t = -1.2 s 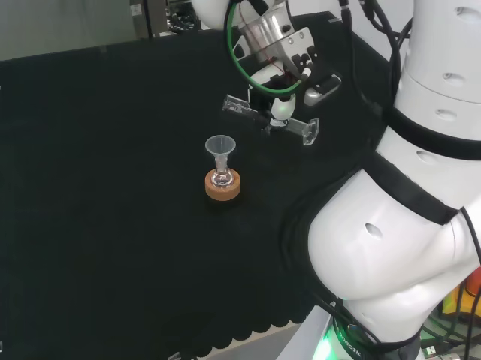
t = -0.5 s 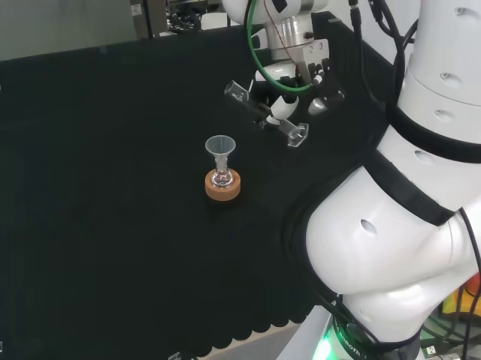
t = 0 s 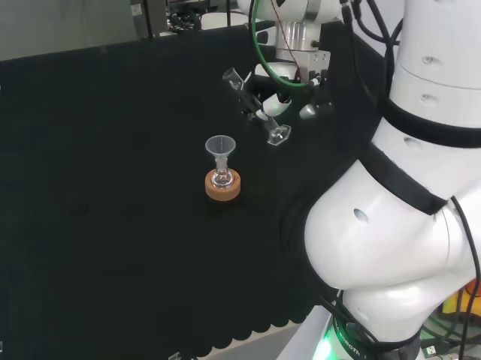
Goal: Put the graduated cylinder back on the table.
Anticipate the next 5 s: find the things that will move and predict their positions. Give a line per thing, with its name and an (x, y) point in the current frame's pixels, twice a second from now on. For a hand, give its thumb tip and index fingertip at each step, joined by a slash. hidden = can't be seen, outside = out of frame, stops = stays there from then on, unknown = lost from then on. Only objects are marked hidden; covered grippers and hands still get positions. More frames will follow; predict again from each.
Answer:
clear glass graduated cylinder: (256, 106) (250, 99) (246, 97) (242, 96) (242, 98) (244, 100) (247, 101) stops
robot hand: (249, 116)/(243, 91) (243, 111)/(238, 87) (238, 108)/(234, 88) (234, 106)/(232, 88) (234, 108)/(232, 92) (236, 109)/(233, 93) (238, 111)/(234, 94) (240, 111)/(235, 93) (241, 110)/(235, 87) (251, 97)/(244, 71) (256, 89)/(249, 61)

